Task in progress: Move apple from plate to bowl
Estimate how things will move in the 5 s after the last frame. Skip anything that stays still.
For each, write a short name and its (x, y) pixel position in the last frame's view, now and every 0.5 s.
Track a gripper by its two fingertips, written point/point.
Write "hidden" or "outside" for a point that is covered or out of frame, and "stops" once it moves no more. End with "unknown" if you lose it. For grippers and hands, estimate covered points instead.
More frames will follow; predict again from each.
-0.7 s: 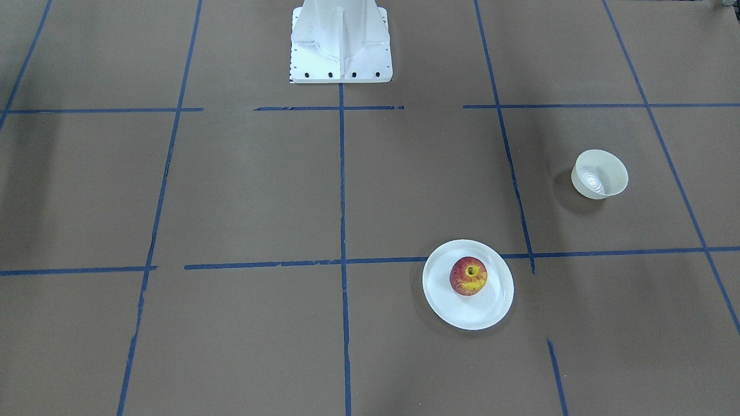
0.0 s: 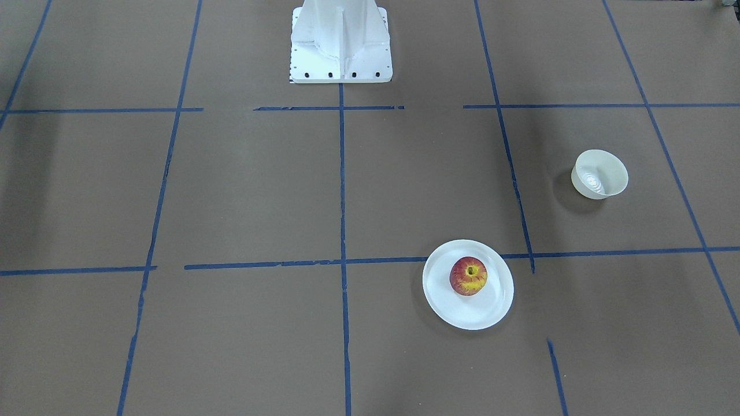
red-yellow apple: (468, 276) (468, 276) (468, 276) (468, 276) (468, 276) (468, 276) (506, 247) (552, 211) (590, 179) (604, 164) (600, 165)
robot's left gripper: outside (725, 180)/(683, 173) (576, 208)/(535, 206) (518, 245)/(478, 251) (497, 273)/(458, 282) (486, 272)/(447, 281) (482, 275)/(453, 282) (541, 239)/(512, 241) (608, 174)/(579, 173) (614, 161)/(586, 161) (609, 163)/(582, 163)

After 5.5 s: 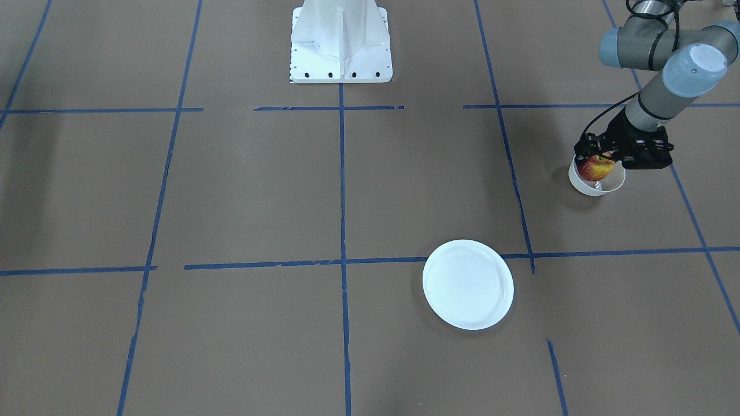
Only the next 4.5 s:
robot's left gripper: (608, 164)/(580, 164) (612, 161)/(577, 161) (656, 149)/(616, 146) outside/(708, 138) outside outside outside outside outside outside

